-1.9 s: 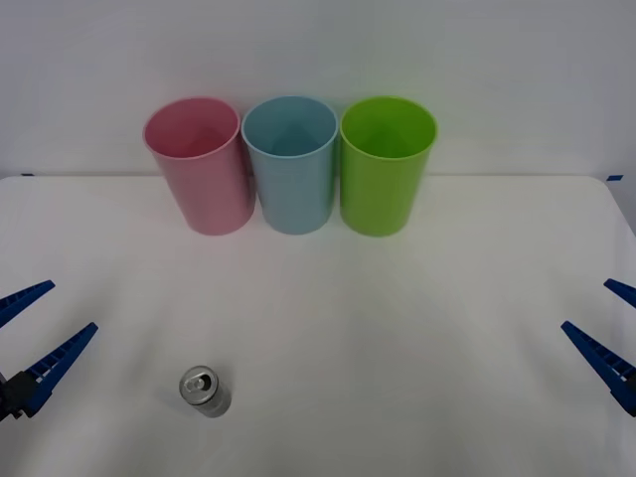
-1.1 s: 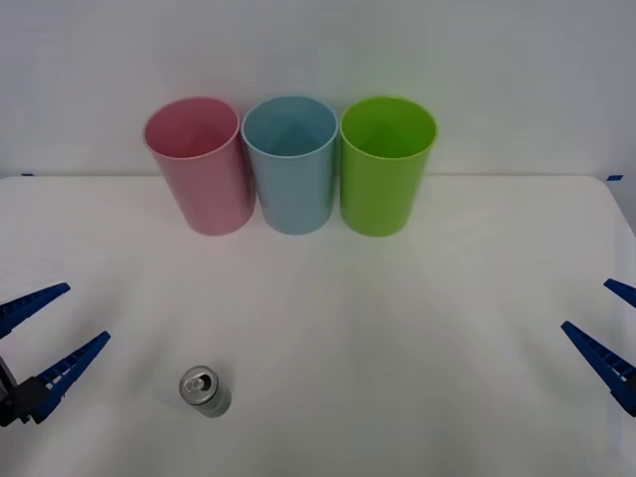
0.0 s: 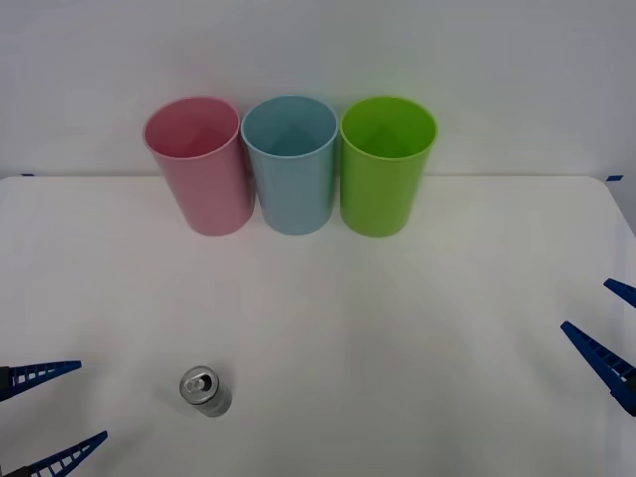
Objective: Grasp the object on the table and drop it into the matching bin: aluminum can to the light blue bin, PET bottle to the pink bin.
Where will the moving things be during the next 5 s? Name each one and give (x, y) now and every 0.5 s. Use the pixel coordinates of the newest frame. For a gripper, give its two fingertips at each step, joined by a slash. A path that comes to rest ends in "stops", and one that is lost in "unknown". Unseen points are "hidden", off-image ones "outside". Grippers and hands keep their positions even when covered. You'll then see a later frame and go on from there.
silver aluminum can: (205, 392) (205, 392) (205, 392) (205, 392) (205, 392) (205, 392) (205, 392) (206, 392) (206, 391) (200, 387) (173, 386)
robot's left gripper: (102, 429)/(78, 364) (116, 458)/(93, 391) (152, 459)/(121, 396) (168, 449)/(135, 390) (192, 432)/(156, 379) (212, 424)/(177, 372) (229, 416)/(197, 364) (243, 413)/(210, 361) (238, 405)/(214, 367) (223, 385)/(221, 381) (199, 384)/(197, 381)

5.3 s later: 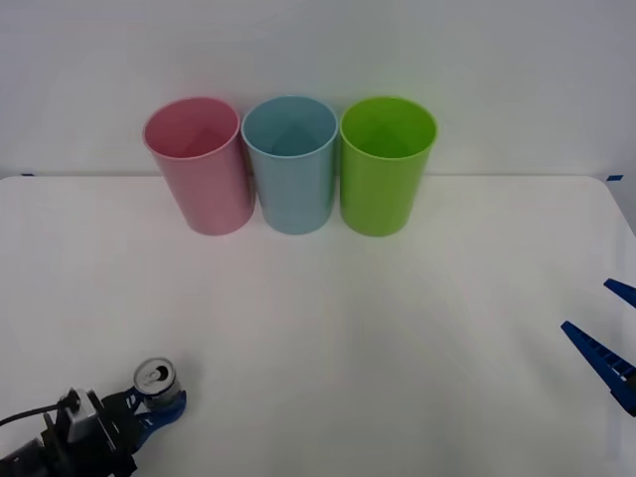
silver aluminum can: (159, 385) (122, 370) (101, 330) (124, 256) (147, 182) (177, 125) (212, 79) (239, 54) (259, 42) (262, 40) hidden
robot's left gripper: (181, 381)/(178, 378) (148, 364)/(145, 361) (127, 319)/(124, 316) (147, 247)/(143, 245) (169, 172)/(165, 170) (195, 102)/(191, 101) (229, 63)/(225, 62) (262, 40)/(258, 39) (277, 35)/(272, 34) (287, 37)/(261, 31) (304, 41)/(248, 27)

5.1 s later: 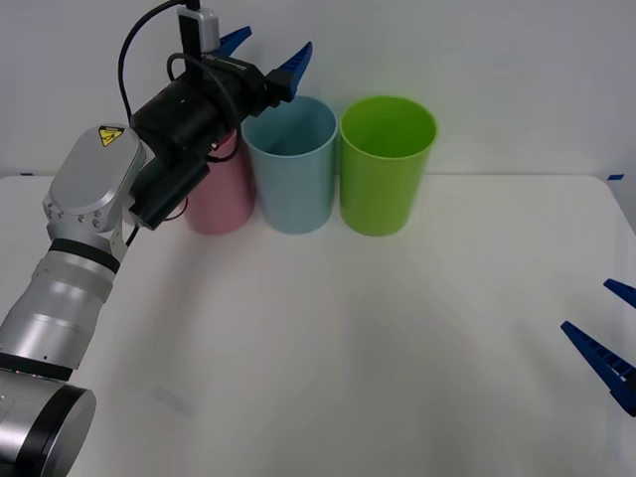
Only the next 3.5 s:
robot's left gripper: (305, 41)/(249, 27) (301, 47)/(247, 36) (267, 74)/(214, 64) (223, 112)/(173, 99) (175, 167)/(129, 145) (128, 233)/(85, 195) (78, 287)/(39, 237) (48, 324)/(7, 270)

